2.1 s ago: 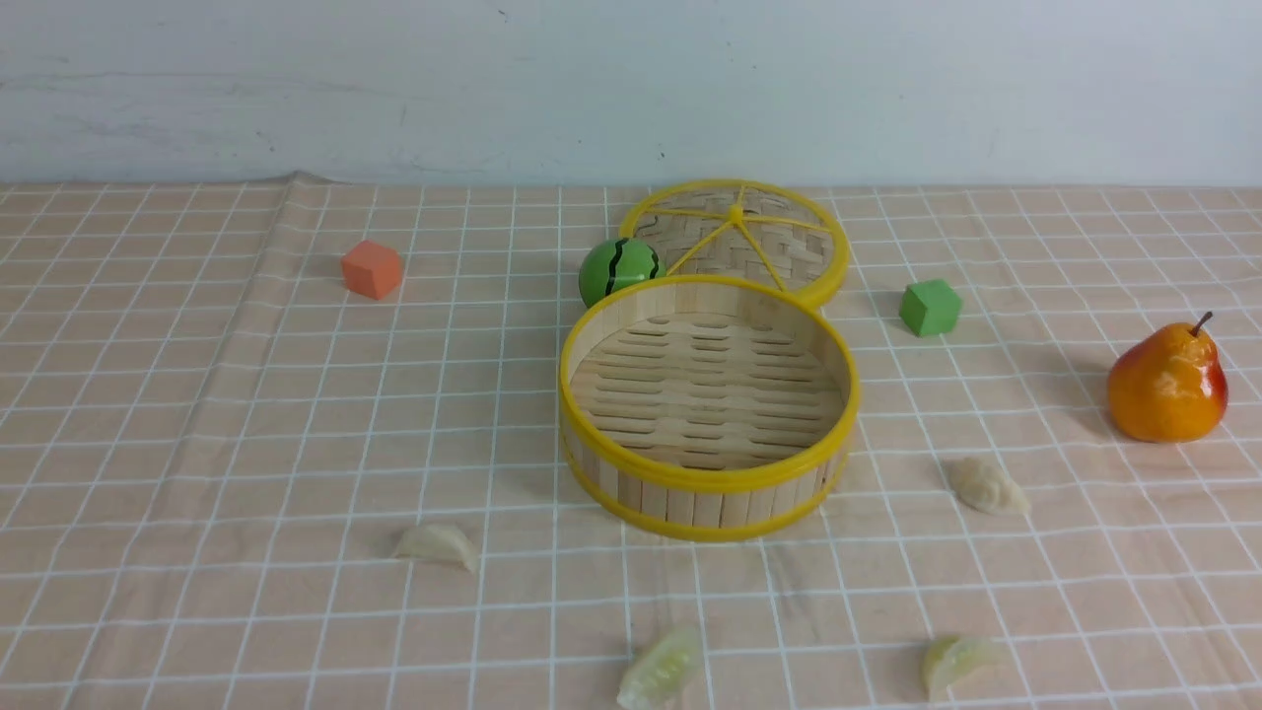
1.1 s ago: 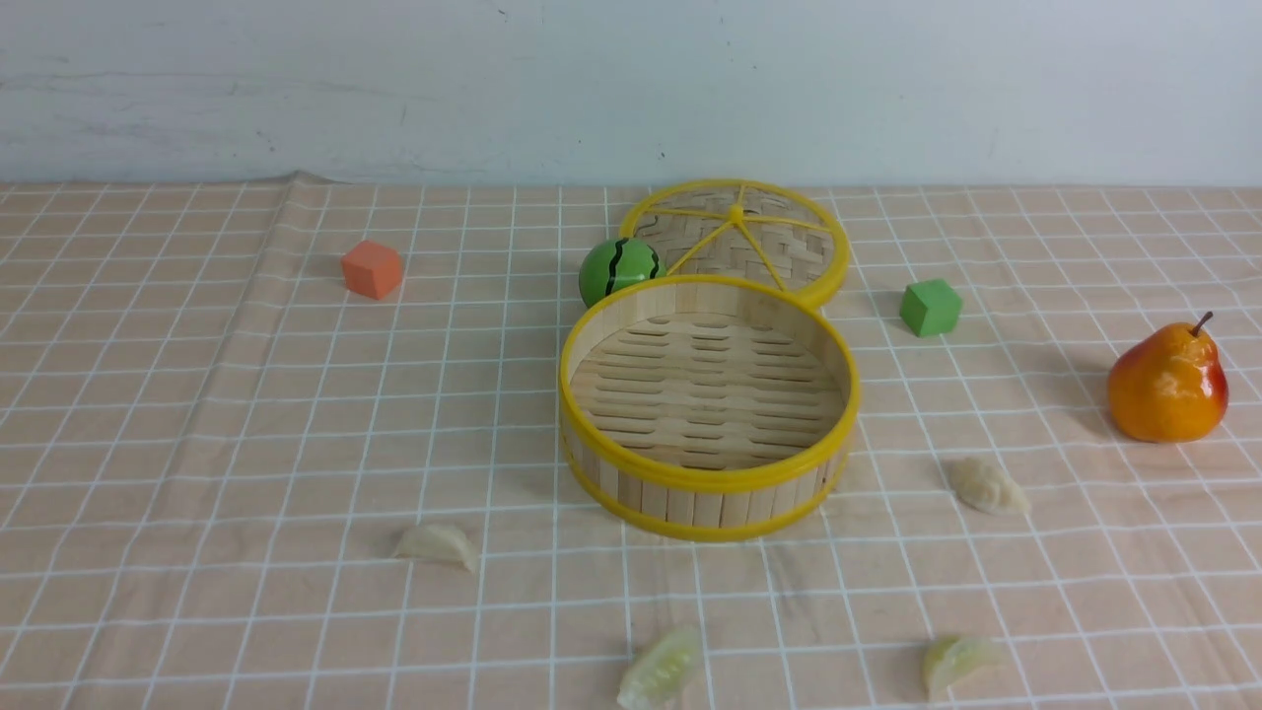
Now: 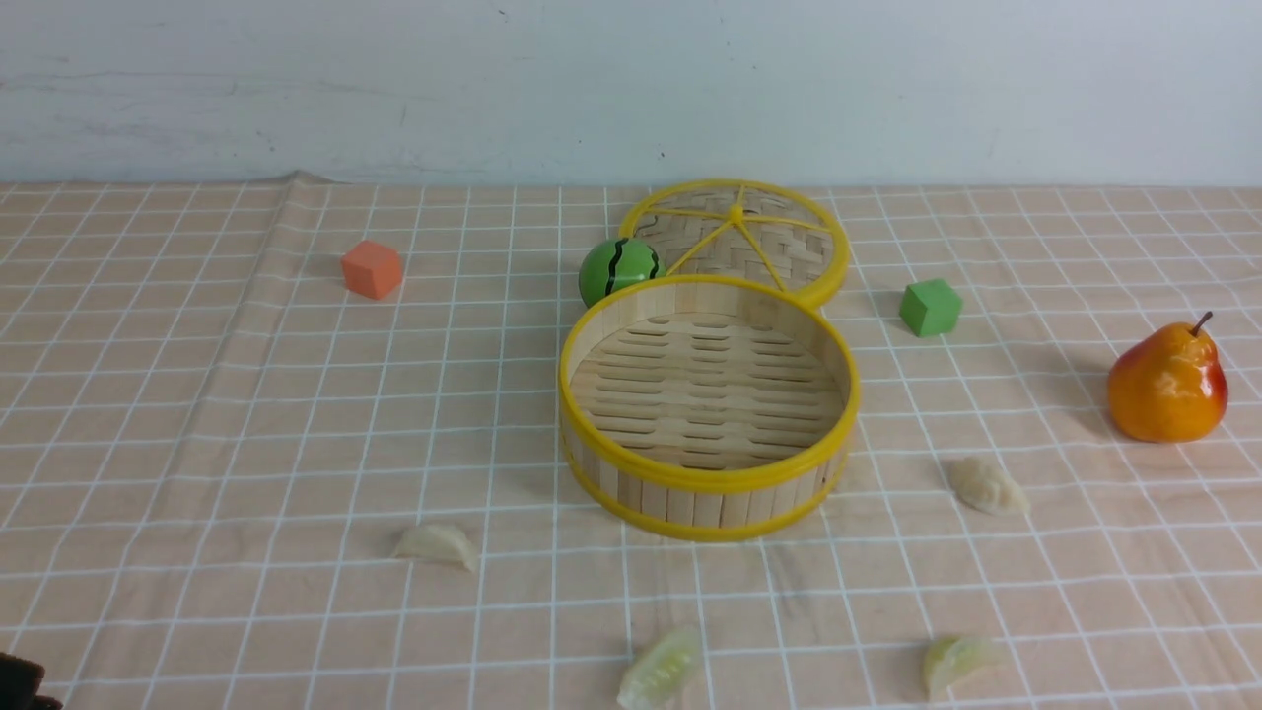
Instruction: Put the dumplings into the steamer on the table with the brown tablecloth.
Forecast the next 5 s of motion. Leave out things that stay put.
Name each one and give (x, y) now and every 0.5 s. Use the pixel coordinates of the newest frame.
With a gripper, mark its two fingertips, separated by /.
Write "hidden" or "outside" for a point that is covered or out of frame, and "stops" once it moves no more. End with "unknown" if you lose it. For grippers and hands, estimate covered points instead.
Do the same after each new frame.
white dumpling: (438, 544) (438, 544) (438, 544) (438, 544) (438, 544) (437, 546) (432, 550) hidden hidden hidden (712, 387)
robot's left gripper: outside/(36, 681) (11, 651)/outside (18, 540)/(19, 539) (208, 535)/(240, 543) (361, 499)/(468, 516) (406, 543)/(488, 557) (397, 540)/(467, 554) (645, 304)/(713, 329) (710, 365)/(767, 388) (682, 310)/(757, 336) (610, 230)/(703, 257)
robot's right gripper: outside outside (1259, 552)/(1260, 552) (1085, 662)/(1085, 661) (1080, 641)/(1081, 640) (1086, 641)/(1088, 639) (1084, 637)/(1087, 634) (1082, 644)/(1086, 639) (1203, 693)/(1209, 685) (1212, 680)/(1219, 670) (1208, 642)/(1216, 632)

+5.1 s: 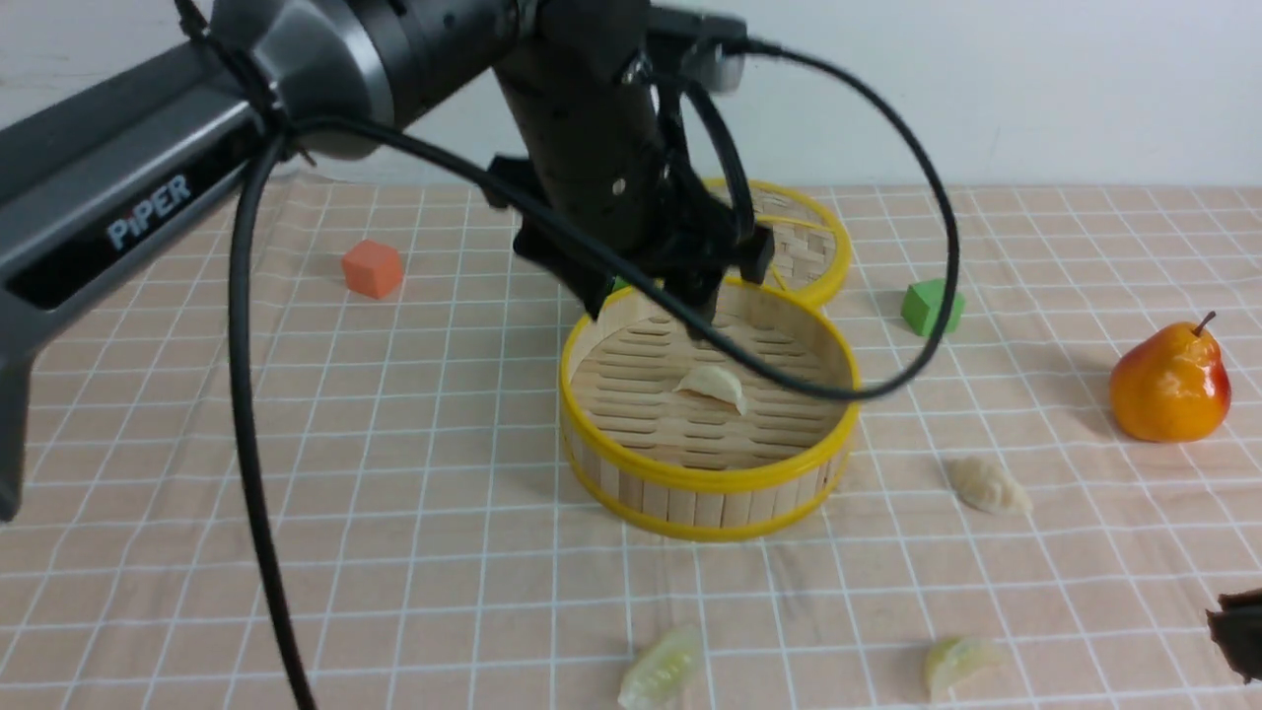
pale green dumpling: (661, 669) (661, 669) (671, 616) (670, 464) (637, 369) (633, 374) (629, 379) stops
pale green dumpling: (958, 663) (958, 663) (958, 663) (958, 663) (958, 663) (958, 663) (958, 663) (959, 663) (962, 665) (795, 414) (682, 428)
robot's left gripper: (608, 292)/(701, 321) (630, 622)/(701, 686) (638, 662)/(672, 693) (677, 364)/(717, 378) (604, 389)/(639, 395) (577, 317)/(648, 329) (492, 31)/(494, 32) (351, 207)/(351, 207) (316, 211)/(316, 211) (336, 247)/(336, 247) (292, 292)/(292, 292)
robot's right gripper: (1222, 639)/(1231, 628) outside outside outside outside (1214, 637)/(1233, 627) (991, 633)/(1036, 622) (885, 671)/(980, 676) (928, 656)/(964, 657) (768, 421)/(798, 413) (651, 436)/(690, 424)

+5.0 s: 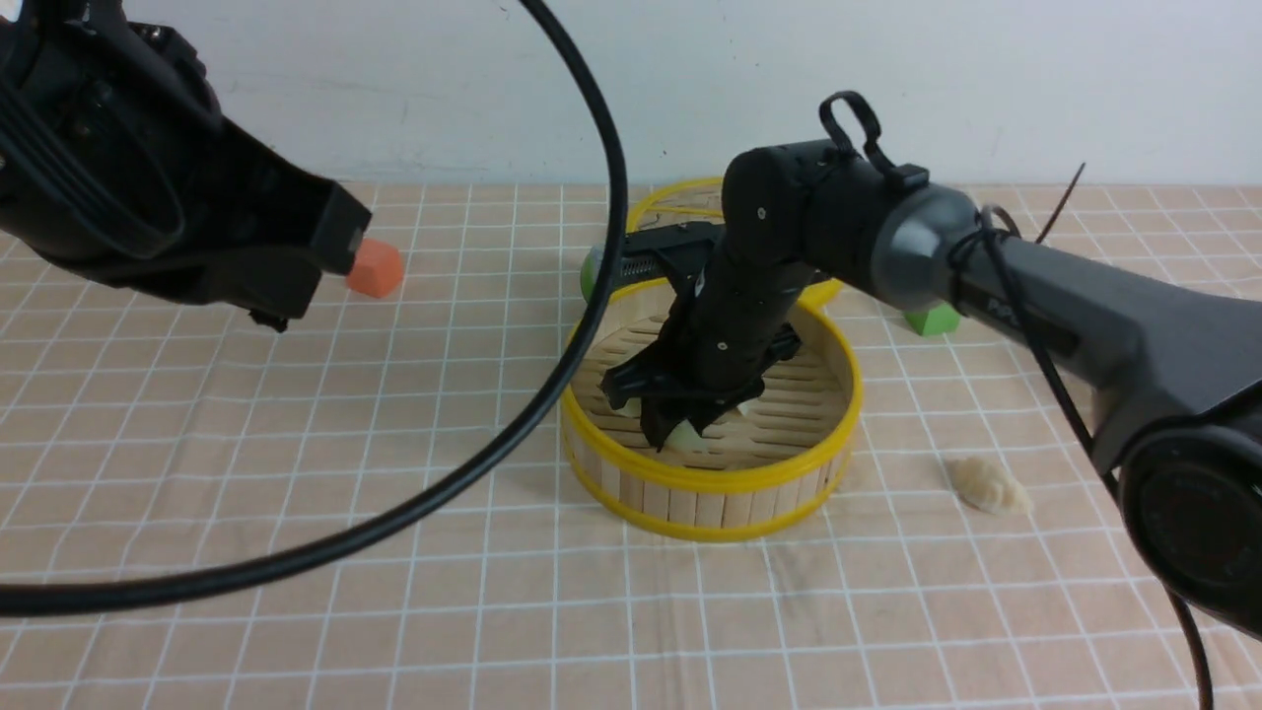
white dumpling: (988, 485) (988, 485) (988, 485) (983, 462) (909, 362) (777, 373) (770, 381) stops
robot's left gripper: (292, 292)/(292, 292) (233, 384)/(233, 384) (211, 478)/(211, 478) (217, 488)/(218, 488) (216, 491)/(217, 491) (216, 490)/(217, 490) (85, 622)/(86, 623) outside outside stops
robot's right gripper: (651, 436)/(690, 424) (791, 295)/(859, 266) (981, 456)/(1037, 431) (963, 495)/(993, 478) (837, 313)/(865, 303) (745, 372)/(774, 364) (768, 204)/(821, 191) (1067, 50)/(1067, 50) outside outside outside

